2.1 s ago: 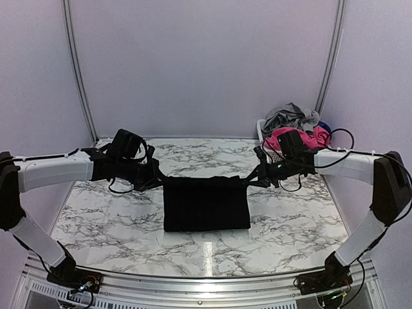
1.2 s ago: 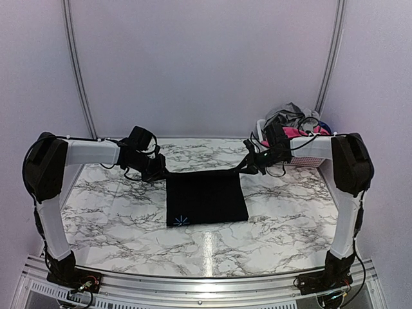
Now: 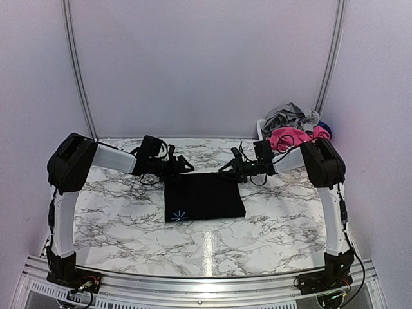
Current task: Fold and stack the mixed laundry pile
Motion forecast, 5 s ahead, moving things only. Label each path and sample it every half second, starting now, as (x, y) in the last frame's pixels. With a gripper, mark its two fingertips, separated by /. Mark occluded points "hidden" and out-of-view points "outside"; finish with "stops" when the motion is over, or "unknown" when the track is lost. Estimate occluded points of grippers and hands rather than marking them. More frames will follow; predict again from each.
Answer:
black T-shirt with blue star logo: (204, 197) (204, 197) (204, 197) (206, 198) (210, 199) (214, 204) (241, 207) (288, 189) (277, 184) (228, 207) (218, 206)
robot's left gripper: (180, 177)/(193, 169) (162, 163)/(180, 158) (217, 190)/(230, 207) (234, 211)/(236, 217) (243, 212)/(243, 212) (246, 218)/(246, 218) (219, 188)/(237, 206) (187, 188)/(209, 200) (150, 175)/(174, 179) (151, 180)/(174, 182) (205, 201)/(227, 203)
robot's right gripper: (220, 171)/(223, 176) (233, 156)/(237, 162) (254, 188)/(259, 195) (257, 191)/(265, 201) (244, 200)/(254, 216) (238, 196)/(242, 208) (256, 193)/(257, 193) (316, 161)/(317, 161) (247, 191)/(249, 191) (215, 163)/(226, 167) (244, 203)/(252, 205)

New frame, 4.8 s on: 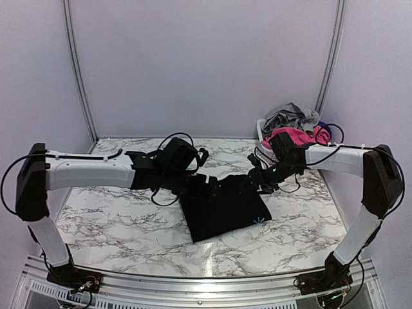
black T-shirt with blue star logo: (225, 207) (204, 205) (182, 202) (161, 196) (139, 184) (117, 171) (116, 171) (114, 167) (113, 163) (113, 161) (115, 158)
robot's left gripper: (196, 189)/(220, 192) (175, 202)/(197, 201) (131, 172)/(155, 168) (155, 206)/(180, 206) (110, 184)/(129, 178) (99, 176)/(119, 174) (95, 200)/(116, 197) (108, 190)/(128, 187) (108, 182)/(127, 182) (96, 178)/(115, 181) (100, 170)/(119, 173)
robot's right gripper: (240, 189)/(249, 192) (220, 222)/(229, 223) (195, 169)/(207, 173) (231, 177)/(243, 183) (249, 170)/(261, 177) (251, 172)/(262, 179) (253, 168)/(266, 177) (290, 135)/(304, 148) (301, 119)/(310, 134) (301, 120)/(313, 132) (304, 115)/(320, 122)

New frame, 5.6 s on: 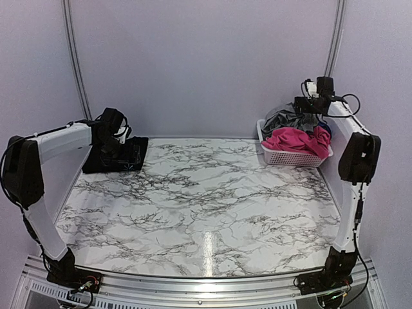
gray long-sleeved shirt: (290, 120) (293, 104) (296, 88) (275, 79) (246, 127) (235, 180) (235, 203) (229, 202) (210, 203) (202, 203) (206, 203)
robot's left gripper: (119, 160)/(140, 160) (119, 158)/(140, 157) (117, 152)/(138, 149) (107, 146)/(128, 139) (98, 145)/(119, 134) (107, 169)/(127, 164) (165, 195)/(185, 204) (184, 199)/(190, 202) (150, 202)/(158, 204) (140, 203)/(155, 205) (131, 222)/(143, 226)
robot's right gripper: (294, 107)/(312, 107) (291, 109)/(291, 109) (304, 39)/(304, 39) (267, 6)/(267, 6) outside (277, 151)/(296, 156) (286, 186)/(307, 189) (273, 192)/(288, 193) (221, 238)/(235, 229) (189, 260)/(200, 246) (198, 229)/(198, 229)

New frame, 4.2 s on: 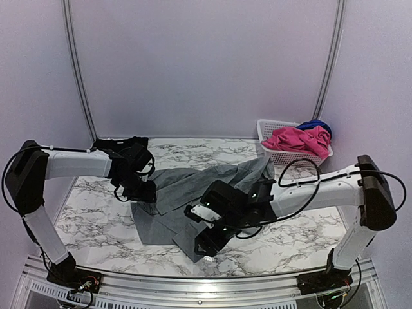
gray long-sleeved shirt: (202, 203) (202, 203) (209, 203) (208, 207) (208, 212) (207, 212) (194, 198) (182, 196) (182, 199) (198, 197) (204, 196)
robot's left gripper: (144, 199)/(156, 201) (135, 209)/(150, 212) (142, 230)/(146, 232) (148, 259)/(158, 264) (147, 232)/(161, 237) (156, 216)/(156, 216) (137, 104)/(137, 104) (119, 132)/(140, 130) (102, 174)/(125, 169) (106, 188)/(128, 181) (119, 216)/(139, 214)
robot's right gripper: (196, 252)/(210, 238) (196, 250)/(197, 249) (218, 159)/(218, 159) (270, 85)/(271, 85) (258, 90)/(258, 90) (269, 88)/(270, 88) (276, 51)/(276, 51) (241, 109)/(262, 106) (209, 200)/(223, 197) (254, 197)/(267, 199) (240, 178)/(253, 179)

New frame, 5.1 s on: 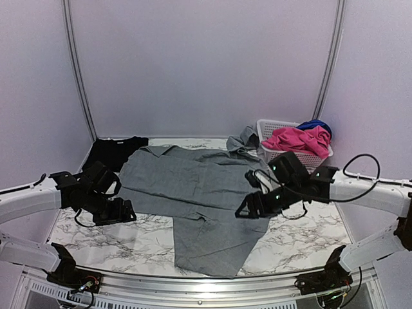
gray long-sleeved shirt: (204, 196) (206, 196) (212, 196) (217, 196) (217, 196) (216, 197) (214, 200) (214, 201) (214, 197) (212, 191) (212, 191)
robot's left gripper: (115, 221)/(135, 218) (105, 209)/(121, 202) (102, 206)/(116, 199) (113, 214)/(125, 208) (129, 225)/(140, 220) (134, 224)/(134, 224) (123, 241)/(132, 237) (130, 237)/(130, 237) (126, 223)/(126, 223) (128, 190)/(128, 190) (127, 188)/(139, 182)
robot's right gripper: (237, 213)/(250, 213) (252, 234)/(266, 238) (261, 227)/(262, 227) (279, 223)/(288, 229) (276, 241)/(284, 247) (278, 239)/(279, 239) (281, 241)/(282, 241) (283, 243)/(283, 243) (284, 222)/(284, 222) (277, 179)/(278, 179) (275, 176)/(282, 182)

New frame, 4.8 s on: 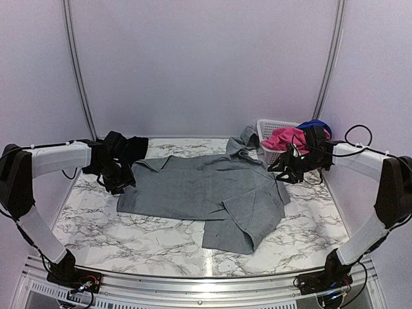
gray long-sleeved shirt: (212, 191) (212, 191) (212, 191) (212, 191) (212, 192) (207, 186) (207, 185) stops
robot's left gripper: (124, 191)/(135, 185) (138, 197)/(149, 194) (157, 209)/(175, 216) (220, 235)/(230, 253) (232, 253)/(232, 253) (239, 159)/(239, 159) (229, 161)/(229, 161) (231, 156)/(231, 156) (208, 162)/(214, 138) (160, 159)/(176, 139) (135, 174)/(154, 157)
robot's right gripper: (269, 169)/(277, 177) (267, 197)/(273, 202) (260, 202)/(267, 208) (267, 177)/(274, 184) (274, 169)/(282, 177) (285, 137)/(295, 142) (255, 184)/(268, 182) (236, 181)/(249, 177) (258, 127)/(258, 127) (251, 100)/(251, 100) (238, 121)/(238, 121)

